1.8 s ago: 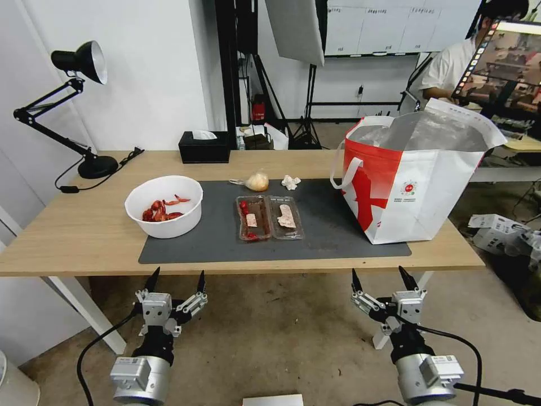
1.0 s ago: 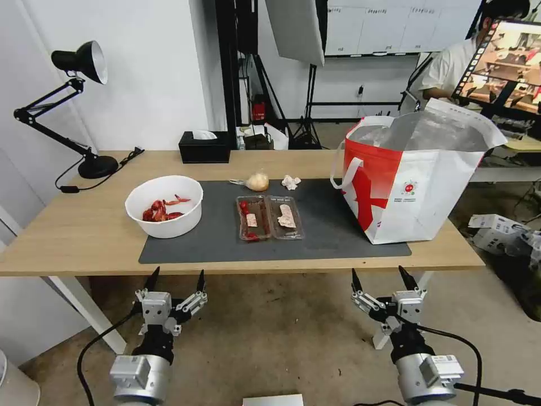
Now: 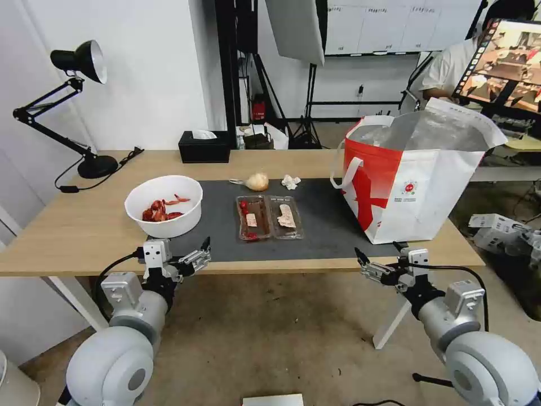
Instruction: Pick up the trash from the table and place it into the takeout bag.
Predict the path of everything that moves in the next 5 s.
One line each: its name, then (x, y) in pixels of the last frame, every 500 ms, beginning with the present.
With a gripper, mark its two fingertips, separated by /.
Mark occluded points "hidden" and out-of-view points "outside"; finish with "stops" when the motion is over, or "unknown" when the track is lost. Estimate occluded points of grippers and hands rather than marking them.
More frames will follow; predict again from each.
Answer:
clear plastic clamshell container: (270, 218) (270, 218) (270, 218) (270, 218) (270, 218) (270, 218) (270, 218) (269, 218) (268, 215) (268, 209) (262, 208)
robot's left gripper: (167, 241)/(208, 238) (171, 241)/(211, 237) (172, 240)/(212, 237) (167, 238)/(208, 236) (163, 241)/(204, 239) (161, 244)/(202, 242) (160, 244)/(201, 241) (158, 244)/(199, 242) (156, 243)/(197, 241) stops
robot's right gripper: (396, 244)/(358, 250) (394, 238)/(355, 243) (385, 231)/(347, 236) (353, 238)/(322, 230) (310, 237)/(291, 215) (294, 244)/(276, 219) (293, 244)/(276, 218) (287, 241)/(270, 215) (285, 235)/(266, 213) (291, 222)/(266, 210) (284, 209)/(254, 204)

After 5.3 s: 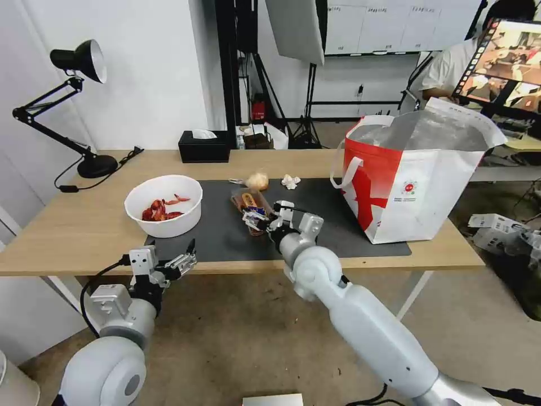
robot's left gripper: (152, 243)/(194, 240) (152, 241)/(194, 238) (155, 240)/(196, 236) (160, 238)/(199, 234) (174, 231)/(210, 225) (209, 230)/(236, 220) (233, 226)/(256, 210) (235, 226)/(259, 210) (239, 228)/(262, 211) (247, 225)/(258, 216) (251, 222)/(251, 222)
robot's right gripper: (271, 213)/(243, 206) (268, 215)/(241, 204) (260, 176)/(242, 178) (249, 178)/(247, 179) (249, 194)/(249, 194) (249, 200)/(249, 200) (249, 201)/(249, 201) (251, 198)/(251, 198) stops

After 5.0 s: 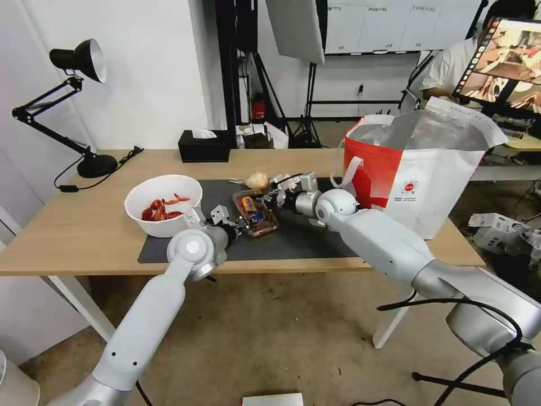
clear plastic clamshell container: (255, 212) (247, 186) (251, 147) (312, 73) (393, 61) (410, 102) hidden hidden hidden hidden hidden
robot's left gripper: (251, 222)/(251, 222) (249, 206)/(249, 206) (238, 151)/(238, 150) (308, 82)/(308, 81) (384, 91)/(384, 91) (396, 123)/(397, 123) (394, 110)/(414, 120) (301, 129)/(340, 142) (212, 189)/(249, 201) (161, 254)/(200, 262) (163, 260)/(202, 265)
robot's right gripper: (252, 197)/(252, 197) (294, 175)/(285, 176) (336, 206)/(308, 214) (366, 255)/(331, 264) (359, 268)/(323, 277) (359, 273)/(323, 283) (358, 275)/(322, 284) (367, 263)/(330, 272) (377, 253)/(338, 262) (383, 255)/(344, 263) (374, 269)/(337, 279)

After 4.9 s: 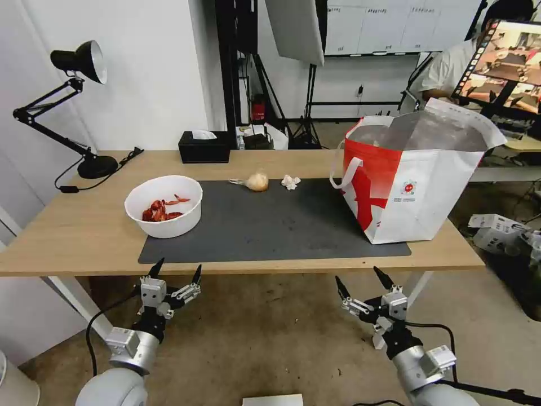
robot's right gripper: (375, 268)/(338, 278) (373, 270)/(336, 279) (339, 232)/(306, 246) (296, 187)/(266, 198) (303, 168)/(274, 172) (307, 169)/(280, 172) (301, 178)/(274, 181) (300, 184)/(277, 187) (303, 183)/(278, 185) (297, 182)/(283, 183) (291, 184)/(291, 184)

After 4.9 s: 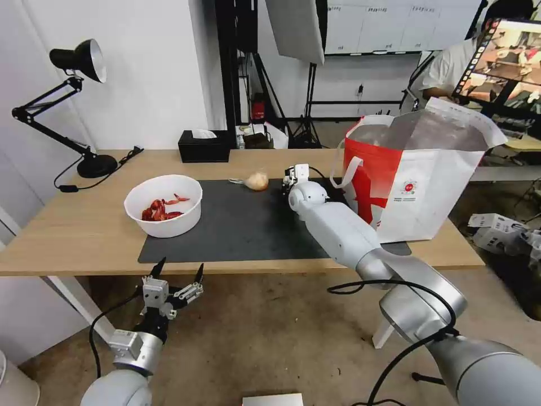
crumpled white tissue: (290, 179) (294, 162) (298, 145) (322, 115) (383, 107) hidden hidden hidden hidden hidden hidden
robot's left gripper: (163, 260)/(203, 265) (165, 260)/(204, 265) (161, 259)/(201, 263) (164, 262)/(204, 267) (167, 264)/(207, 268) (166, 263)/(206, 268) (164, 261)/(204, 266) (163, 257)/(204, 262) (164, 264)/(205, 269) (166, 273)/(207, 278) (164, 270)/(205, 276)
robot's right gripper: (292, 184)/(289, 184) (296, 179)/(296, 179) (290, 170)/(290, 170) (322, 115)/(321, 115) (394, 111)/(393, 111) (397, 124)/(380, 119) (406, 126)/(368, 116) (368, 150)/(329, 150) (373, 236)/(336, 246) (368, 263)/(331, 271) (328, 208)/(295, 219)

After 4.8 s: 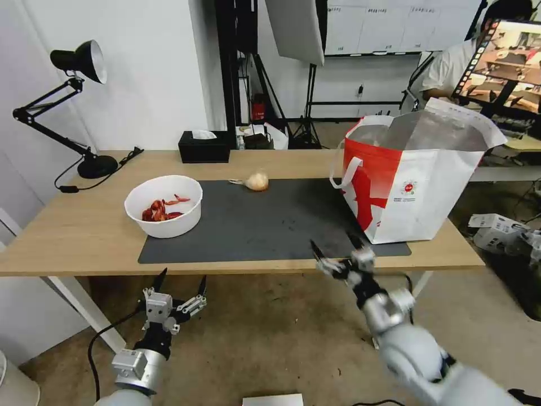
small knotted bag of tan scraps: (256, 182) (256, 182) (256, 182) (256, 182) (255, 182) (254, 180) (270, 172) (332, 133) (394, 96) (401, 112) hidden
robot's right gripper: (352, 239)/(317, 248) (297, 166)/(266, 175) (272, 155)/(245, 161) (272, 169)/(247, 176) (271, 173)/(248, 180) (264, 182)/(253, 186) (267, 171)/(266, 171) (309, 149)/(307, 149) (399, 106)/(397, 106) (407, 123)/(394, 122) (412, 124)/(376, 122)

